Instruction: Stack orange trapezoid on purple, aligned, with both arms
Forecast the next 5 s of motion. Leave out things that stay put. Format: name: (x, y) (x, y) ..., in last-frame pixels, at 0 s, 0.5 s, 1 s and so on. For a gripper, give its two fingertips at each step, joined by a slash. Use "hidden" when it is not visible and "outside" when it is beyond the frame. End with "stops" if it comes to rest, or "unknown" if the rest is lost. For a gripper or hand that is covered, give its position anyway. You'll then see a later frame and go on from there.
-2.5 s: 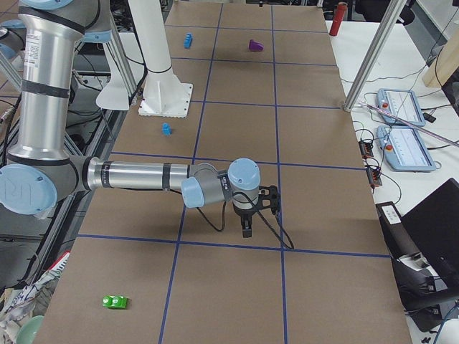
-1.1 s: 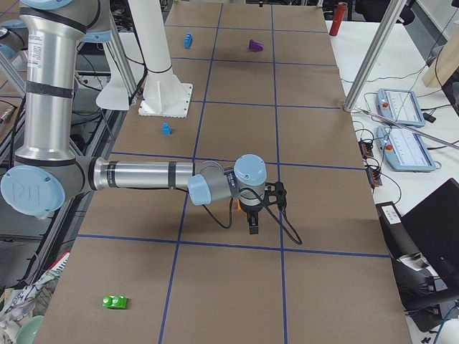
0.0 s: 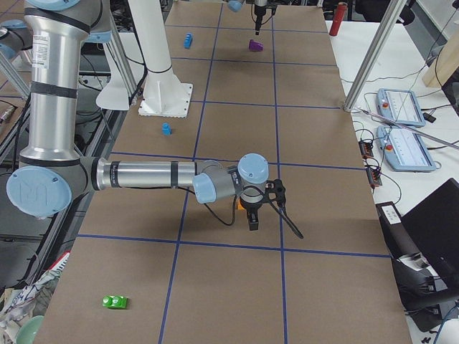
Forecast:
purple trapezoid block: (255, 46) (256, 46) (257, 47) (259, 49) (261, 51) (258, 68) (256, 86) (255, 96) (253, 99) stops
robot's left gripper: (258, 26)/(256, 33) (254, 34)/(253, 41) (252, 39)/(250, 47) (250, 43)/(249, 49) (252, 49)/(251, 51) (252, 66)/(252, 69) (248, 89)/(248, 93) (246, 98)/(246, 102) (246, 100)/(245, 103) stops

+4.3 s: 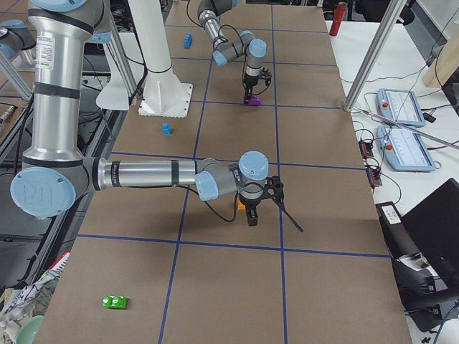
orange trapezoid block: (244, 204) (244, 204) (244, 204) (244, 204) (244, 204) (245, 201) (248, 193) (251, 184) (252, 169) (250, 135) (247, 101)
robot's left gripper: (245, 100)/(245, 104) (243, 101)/(243, 104) (243, 100)/(243, 105) (248, 92)/(248, 101) (251, 90)/(251, 99) (251, 89)/(251, 99) (251, 89)/(251, 98) (251, 88)/(251, 97) (254, 79)/(254, 88) (254, 62)/(252, 70) (256, 52)/(253, 60)
robot's right gripper: (247, 200)/(251, 221) (247, 200)/(251, 221) (246, 199)/(250, 221) (251, 190)/(254, 210) (249, 194)/(250, 213) (246, 196)/(248, 214) (245, 197)/(247, 214) (245, 201)/(246, 208) (257, 167)/(258, 174) (258, 125)/(258, 130) (249, 96)/(249, 100)

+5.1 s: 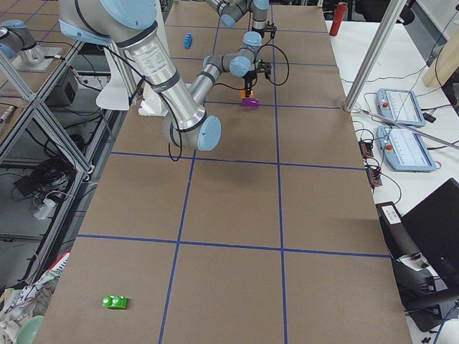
robot's left gripper: (255, 51)/(253, 60) (255, 50)/(252, 58) (254, 49)/(252, 58) (254, 49)/(252, 57) (255, 49)/(252, 58) (255, 49)/(252, 57) (255, 49)/(252, 57) (255, 49)/(252, 57) (255, 49)/(252, 57) (255, 47)/(252, 55) (260, 32)/(256, 40)
robot's right gripper: (248, 94)/(248, 98) (244, 93)/(245, 97) (246, 92)/(246, 96) (246, 93)/(246, 97) (246, 94)/(246, 98) (246, 96)/(246, 100) (244, 96)/(245, 100) (244, 97)/(245, 102) (244, 97)/(245, 102) (247, 88)/(248, 100) (256, 101)/(257, 114)

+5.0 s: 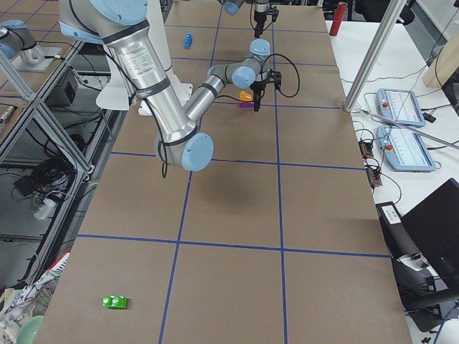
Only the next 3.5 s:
robot's left gripper: (259, 34)/(256, 42) (267, 12)/(263, 18) outside/(265, 5) stops
robot's right gripper: (256, 99)/(256, 113) (262, 139)/(263, 155) (258, 185)/(261, 205) (255, 207)/(256, 230) (255, 208)/(257, 231) (255, 209)/(257, 232) (254, 211)/(256, 234) (253, 212)/(255, 235)

